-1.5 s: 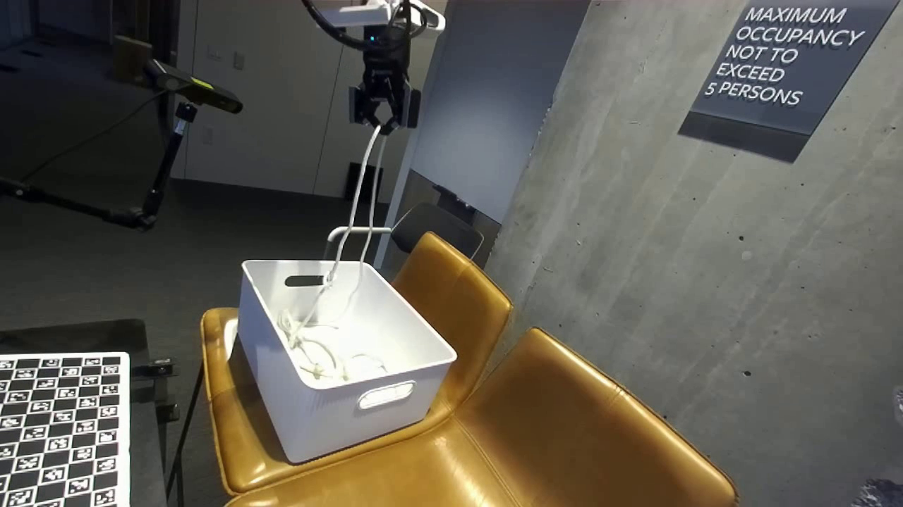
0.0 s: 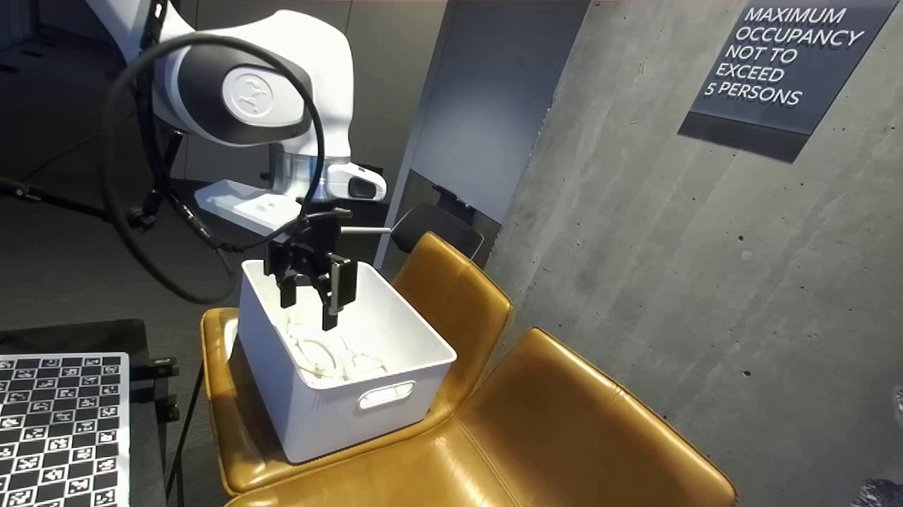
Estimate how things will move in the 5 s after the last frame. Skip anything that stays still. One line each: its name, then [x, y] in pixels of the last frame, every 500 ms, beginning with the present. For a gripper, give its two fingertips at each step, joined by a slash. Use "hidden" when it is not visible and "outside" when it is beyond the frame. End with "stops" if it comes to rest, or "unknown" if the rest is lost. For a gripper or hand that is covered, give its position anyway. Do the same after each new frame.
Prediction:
gripper: [331, 327]/[292, 308] [388, 393]/[331, 356] [449, 503]/[383, 447] outside/[451, 470] outside/[485, 494] outside outside outside outside outside outside

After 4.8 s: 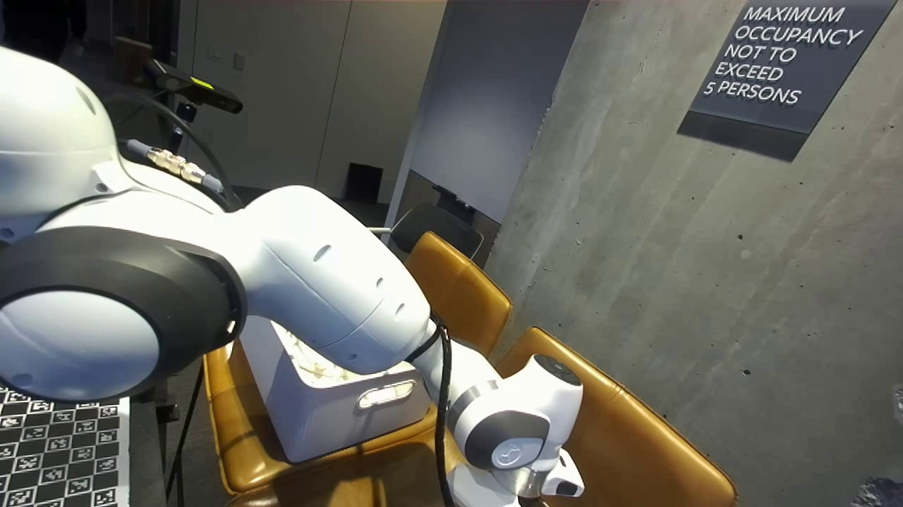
short white rope: hidden hidden hidden [462, 372] [391, 296] [317, 230] hidden hidden hidden hidden hidden
gripper: outside outside [497, 424]/[497, 424] [475, 345]/[475, 345] [415, 259]/[415, 259] [325, 196]/[325, 196] [290, 178]/[265, 177] [335, 203]/[285, 202] [425, 310]/[364, 298] outside/[429, 460] outside

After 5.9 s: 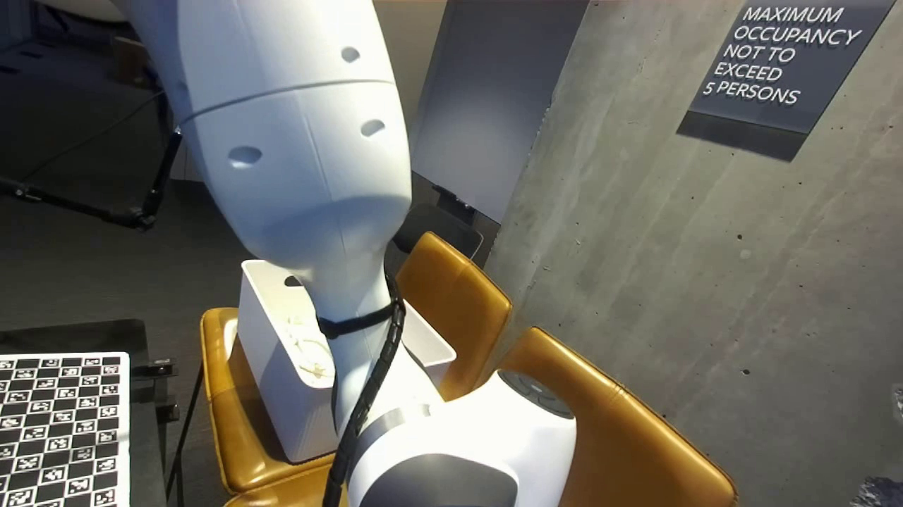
short white rope: hidden hidden hidden hidden hidden hidden hidden [409, 315] [382, 268] [379, 249] [373, 244]
gripper: outside outside outside outside outside outside [523, 402]/[523, 402] [444, 268]/[444, 268] [408, 189]/[408, 189] [396, 161]/[396, 161] [392, 165]/[392, 165]

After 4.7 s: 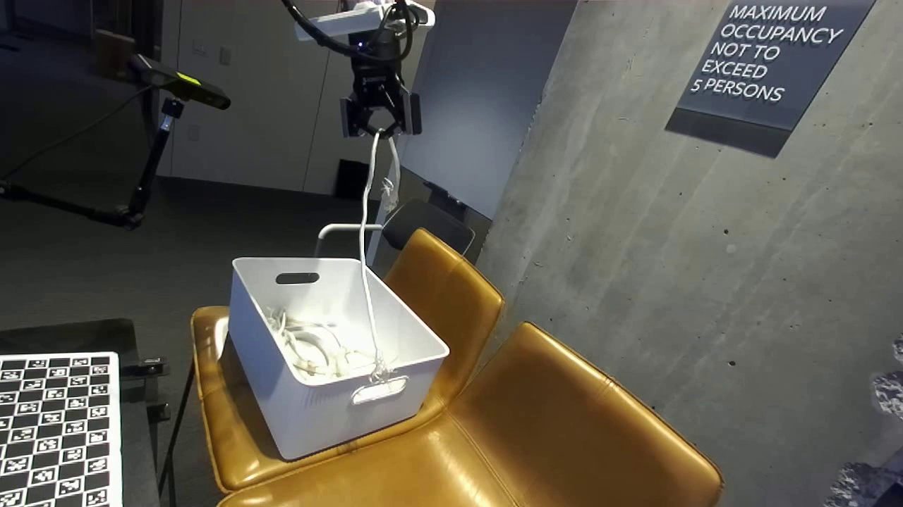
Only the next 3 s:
short white rope: [378, 242] [370, 245] [342, 232] [331, 239] [327, 301] [319, 348] [319, 348]
gripper: [395, 160]/[395, 160] [386, 163]/[386, 163] [368, 156]/[368, 156] [366, 186]/[366, 186] [364, 211]/[361, 211] [373, 232]/[343, 232] [386, 237]/[339, 232]

